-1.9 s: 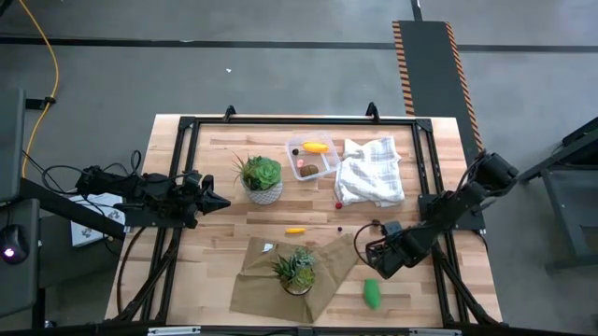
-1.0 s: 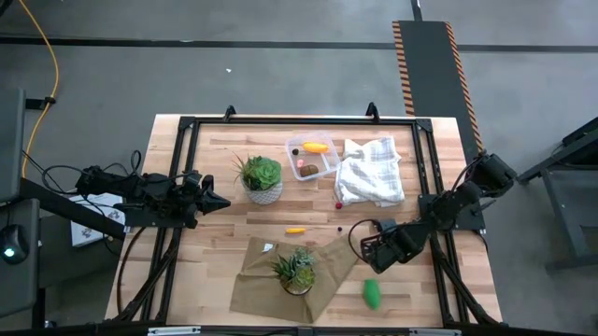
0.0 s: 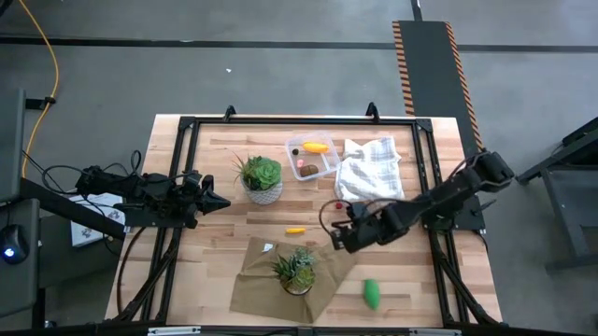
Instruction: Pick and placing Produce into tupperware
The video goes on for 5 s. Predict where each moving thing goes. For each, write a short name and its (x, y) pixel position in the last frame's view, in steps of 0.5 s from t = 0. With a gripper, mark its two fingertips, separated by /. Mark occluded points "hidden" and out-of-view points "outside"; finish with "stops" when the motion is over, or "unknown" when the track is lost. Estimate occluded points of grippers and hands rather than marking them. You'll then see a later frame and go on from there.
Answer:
robot's right gripper: (340, 235)/(348, 233) (327, 210)/(334, 208) (323, 182)/(329, 179) (329, 157)/(334, 153) (321, 157)/(325, 153) (312, 156)/(316, 151) (313, 157)/(317, 152) (313, 157)/(317, 152) (312, 158)/(318, 152) (326, 168)/(331, 162) (329, 165)/(335, 158)

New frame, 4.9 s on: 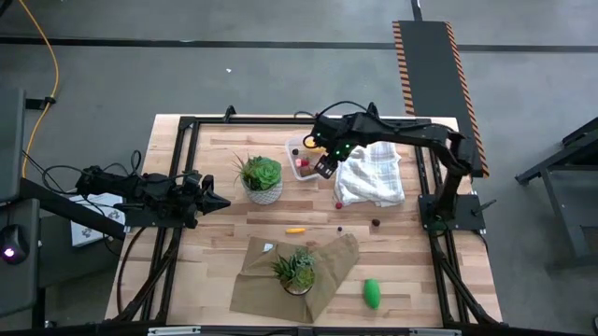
robot's right gripper: (326, 166)/(332, 158) (343, 167)/(350, 159) (362, 186)/(371, 181) (376, 205)/(383, 199) (375, 217)/(381, 209) (375, 224)/(380, 216) (378, 227)/(382, 218) (374, 226)/(379, 218) (374, 226)/(378, 218) stops

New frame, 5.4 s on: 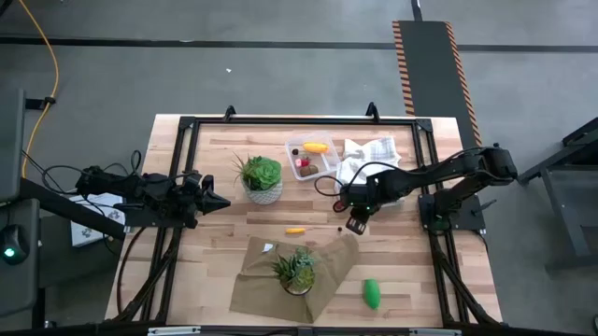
robot's right gripper: (354, 216)/(356, 212) (331, 189)/(334, 185) (324, 160)/(327, 158) (317, 153)/(320, 150) (319, 160)/(322, 157) (317, 163)/(321, 159) (316, 166)/(320, 162) (318, 175)/(322, 169) (327, 200)/(330, 193) (341, 212)/(343, 205) (343, 218)/(345, 211)

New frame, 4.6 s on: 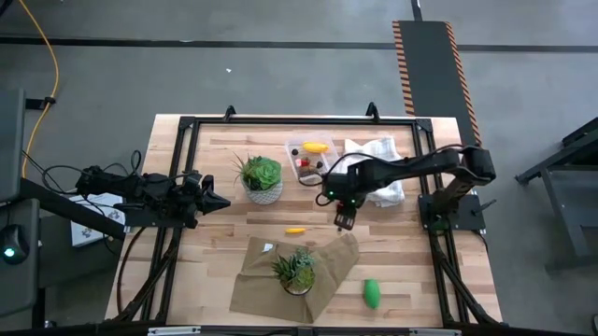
robot's right gripper: (343, 214)/(345, 208) (342, 219)/(344, 212) (341, 221)/(343, 214) (341, 224)/(346, 219) (336, 225)/(343, 222) (336, 225)/(343, 223) (340, 222)/(347, 219) (351, 236)/(355, 230) (356, 241)/(357, 234) (366, 244)/(364, 236) (363, 231)/(362, 223)

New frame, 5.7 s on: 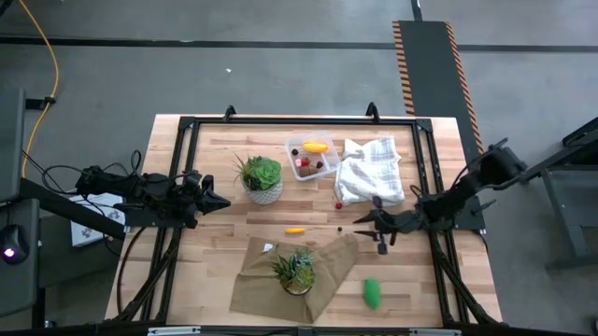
robot's right gripper: (352, 232)/(352, 224) (346, 233)/(345, 225) (341, 234)/(341, 227) (340, 233)/(340, 225) (339, 234)/(339, 226) stops

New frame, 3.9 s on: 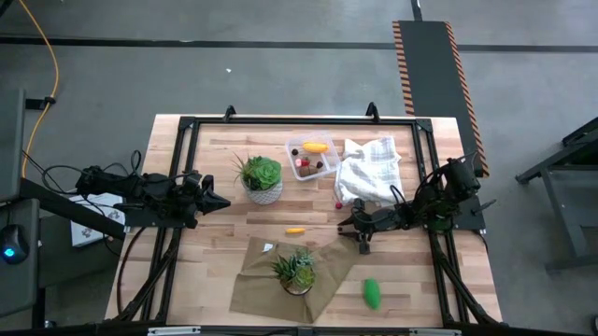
small dark blueberry: (339, 229) (339, 229) (339, 229) (339, 229) (328, 216) (317, 204) (318, 188) (324, 169) (323, 156) hidden hidden
robot's right gripper: (337, 234)/(336, 227) (337, 233)/(337, 228) (337, 232)/(337, 229) (336, 232)/(336, 229) (324, 228)/(324, 225) (312, 211)/(312, 209) (315, 188)/(316, 186) (322, 168)/(322, 166) (326, 153)/(327, 151) (314, 152)/(315, 151) (316, 157)/(318, 156)

